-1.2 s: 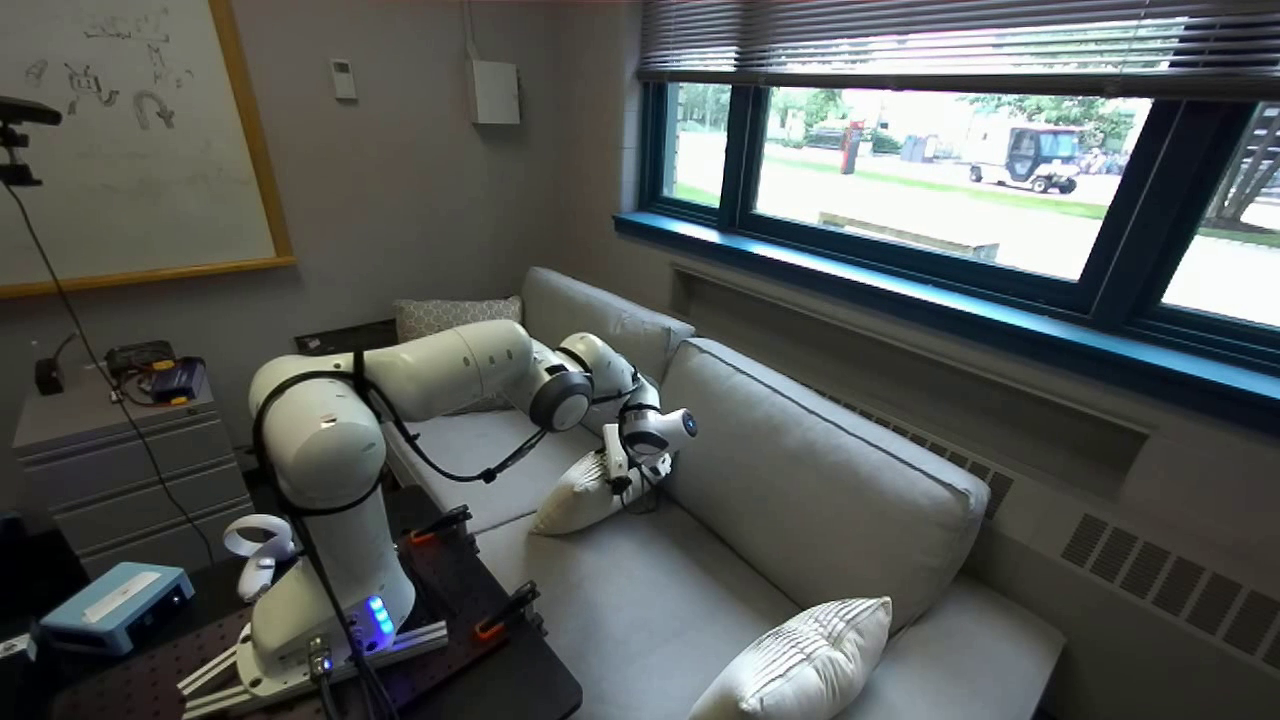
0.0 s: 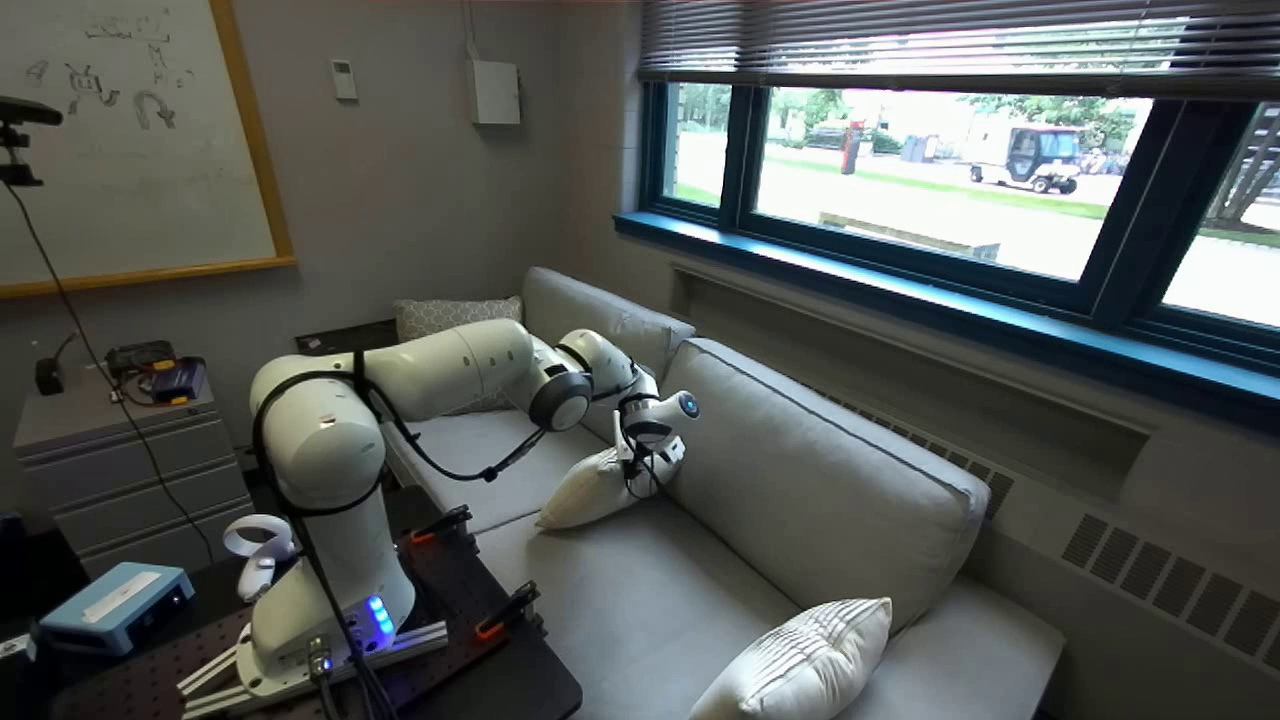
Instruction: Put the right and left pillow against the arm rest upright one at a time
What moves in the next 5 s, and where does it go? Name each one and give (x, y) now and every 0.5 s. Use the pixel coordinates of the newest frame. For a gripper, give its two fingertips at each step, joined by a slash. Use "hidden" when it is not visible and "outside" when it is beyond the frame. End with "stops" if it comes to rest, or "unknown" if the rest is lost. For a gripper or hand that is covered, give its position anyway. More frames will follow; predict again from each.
cream pillow: (604, 486) (619, 501) (636, 504) (666, 510) (662, 519) (650, 529) (657, 548) (695, 584) (732, 620) stops
gripper: (620, 462)/(620, 460) (652, 474)/(652, 471) (649, 474)/(648, 471) (680, 476)/(679, 473) (678, 515)/(677, 511) (632, 503)/(632, 499) (634, 498)/(633, 495) (690, 552)/(690, 548) (752, 587)/(751, 584) (741, 592)/(741, 590) (735, 605)/(735, 602)

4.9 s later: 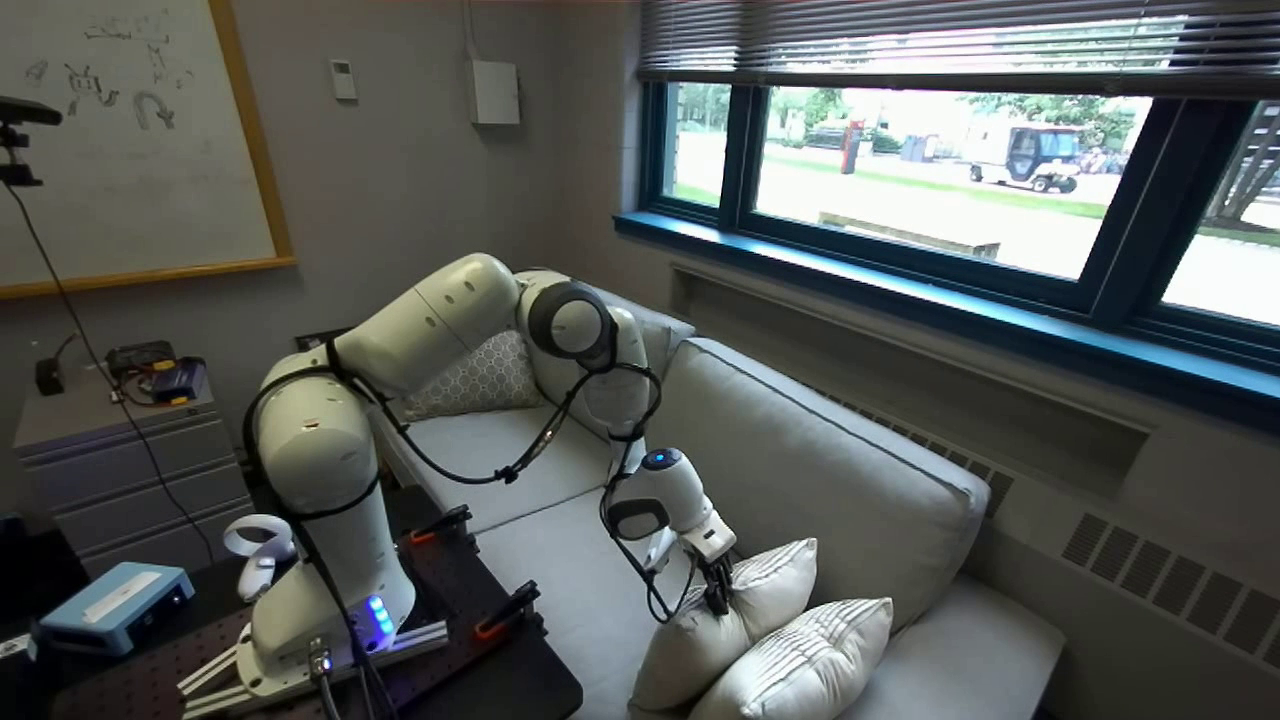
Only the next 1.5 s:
gripper: (732, 602)/(733, 599) (740, 633)/(742, 628) (744, 645)/(755, 618) (774, 621)/(791, 583)

